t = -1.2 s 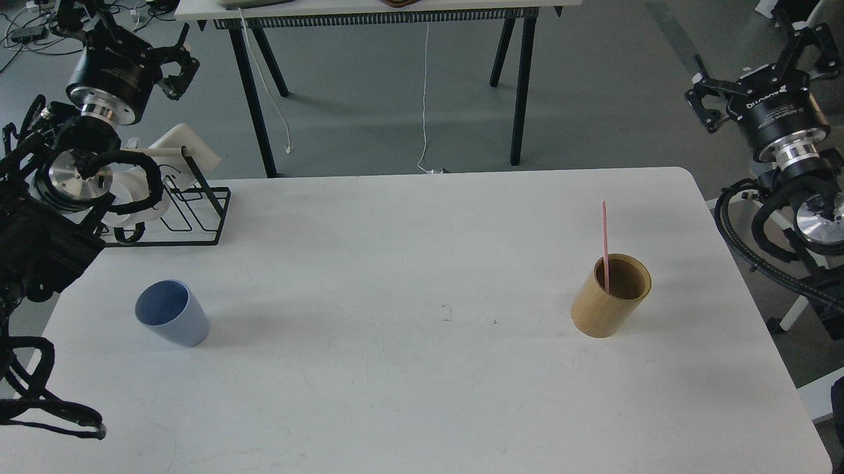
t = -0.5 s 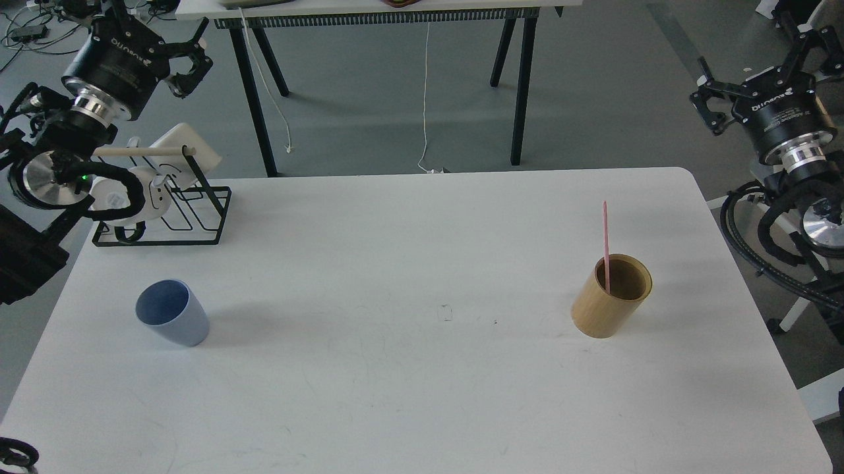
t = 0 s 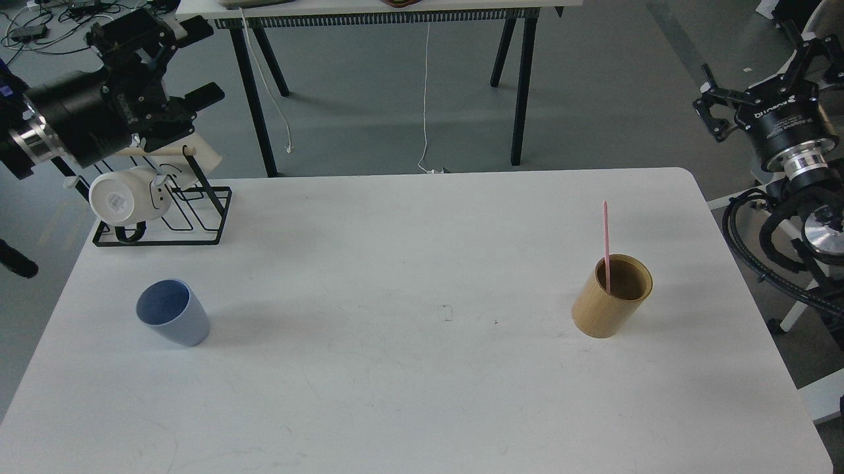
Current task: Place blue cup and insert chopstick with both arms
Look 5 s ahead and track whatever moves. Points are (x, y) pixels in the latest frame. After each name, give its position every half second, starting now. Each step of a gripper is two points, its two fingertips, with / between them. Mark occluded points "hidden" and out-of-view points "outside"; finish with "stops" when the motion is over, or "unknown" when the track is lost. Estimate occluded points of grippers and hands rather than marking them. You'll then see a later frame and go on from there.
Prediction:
blue cup: (173, 313) (173, 313) (174, 313) (182, 311) (226, 293) (363, 271) (440, 319) (440, 338) (443, 344) stops
robot's left gripper: (211, 38)/(218, 95) (196, 201)/(161, 205) (151, 283)/(121, 270) (157, 298)/(155, 296) (196, 274)/(195, 273) (371, 209)/(370, 208) (439, 293)/(437, 290) (440, 317)/(427, 292) (436, 211)/(399, 185) outside/(300, 19) outside/(226, 26)
robot's right gripper: (786, 25)/(711, 63) (799, 20)/(723, 59) (814, 18)/(738, 57) (828, 13)/(750, 50) (830, 15)/(752, 51) outside/(783, 34) outside/(814, 29) outside/(815, 32) outside/(828, 17) (771, 7)/(759, 67) (663, 156)/(707, 158)

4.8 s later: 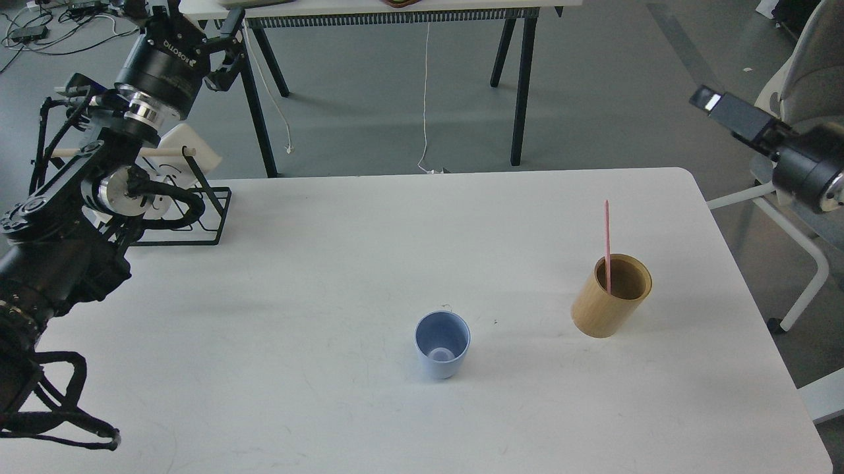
pink chopstick: (607, 259) (610, 259) (614, 258) (621, 242) (619, 179) (481, 223) (444, 252) (445, 281) (434, 301) stops
robot's left gripper: outside/(247, 13) outside/(225, 39) outside/(222, 34) outside/(222, 34) outside/(222, 29) outside/(222, 28) outside/(219, 28) outside/(214, 22) outside/(211, 20) outside/(208, 22) outside/(225, 30)
robot's right gripper: (705, 85)/(736, 111) (618, 221)/(651, 215) (614, 232)/(618, 231) (618, 224)/(618, 224) (638, 72)/(638, 72) (471, 182)/(471, 182) (442, 215)/(442, 215) (436, 245)/(438, 244) (434, 263)/(459, 248) (522, 29)/(542, 62) outside/(676, 12)

